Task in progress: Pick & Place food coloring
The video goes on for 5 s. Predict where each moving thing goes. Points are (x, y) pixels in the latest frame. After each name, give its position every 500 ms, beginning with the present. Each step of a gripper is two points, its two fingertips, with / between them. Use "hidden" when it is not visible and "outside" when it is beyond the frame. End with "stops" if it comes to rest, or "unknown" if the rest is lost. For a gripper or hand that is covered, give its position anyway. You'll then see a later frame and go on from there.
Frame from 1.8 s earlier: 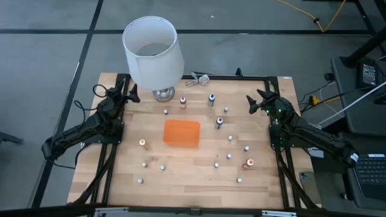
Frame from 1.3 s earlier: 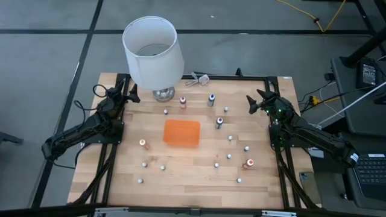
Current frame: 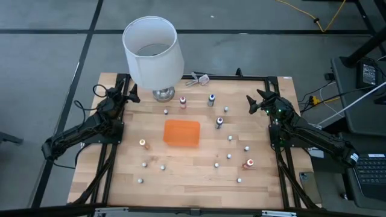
robot's right gripper: (247, 96)/(257, 90) (247, 96)/(257, 90) (247, 96)/(257, 90) (247, 95)/(257, 90) (247, 95)/(256, 90) (255, 85)/(266, 79) (263, 72)/(276, 63) (246, 81)/(250, 66) (236, 98)/(234, 84) (229, 105)/(228, 92) (229, 115)/(228, 102)

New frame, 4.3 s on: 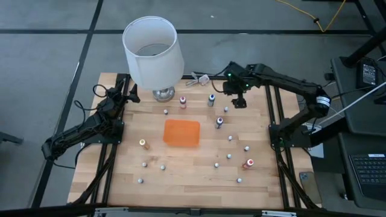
robot's right gripper: (231, 103)/(230, 89) (228, 112)/(227, 99) (229, 117)/(228, 105) (228, 116)/(226, 106) (228, 114)/(227, 108) (227, 114)/(226, 109) (226, 113)/(226, 110) (226, 108)/(226, 106) (221, 98)/(221, 95) (200, 113)/(200, 111) (191, 132)/(190, 129)

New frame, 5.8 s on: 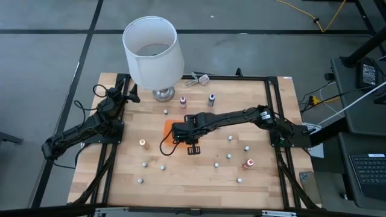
robot's right gripper: (188, 140)/(188, 137) (192, 139)/(192, 136) (193, 140)/(193, 137) (192, 140)/(192, 138) (193, 142)/(192, 136) (191, 137)/(191, 130) (189, 134)/(189, 125) (189, 133)/(190, 124) (193, 136)/(195, 127) (209, 138)/(212, 130) (224, 139)/(230, 133)

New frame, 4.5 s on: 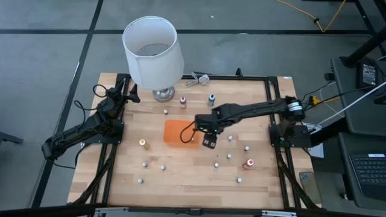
robot's right gripper: (209, 138)/(212, 130) (224, 139)/(230, 133) (228, 140)/(234, 135) (227, 141)/(233, 136) (228, 141)/(232, 137) (227, 140)/(229, 138) (226, 134)/(227, 132) (229, 128)/(230, 125) (217, 126)/(218, 123) (199, 127)/(199, 124) (189, 132)/(189, 129)

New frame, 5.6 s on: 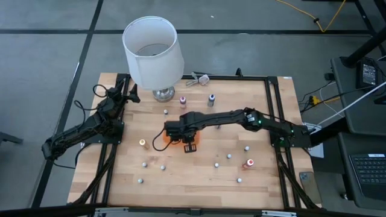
robot's right gripper: (186, 139)/(186, 137) (189, 140)/(188, 138) (190, 140)/(190, 137) (190, 140)/(189, 135) (190, 138)/(189, 131) (189, 133)/(188, 126) (186, 128)/(188, 121) (185, 127)/(188, 120) (184, 127)/(186, 120) (182, 137)/(183, 128) (187, 157)/(186, 143)

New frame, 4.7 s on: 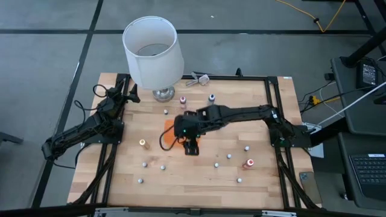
robot's right gripper: (183, 146)/(183, 134) (194, 157)/(194, 144) (227, 166)/(226, 154) (237, 171)/(233, 159) (229, 158)/(230, 147) (229, 158)/(230, 148) (229, 160)/(230, 150) (229, 159)/(230, 151) (230, 158)/(230, 154) (228, 155)/(228, 152) (214, 145)/(215, 143)

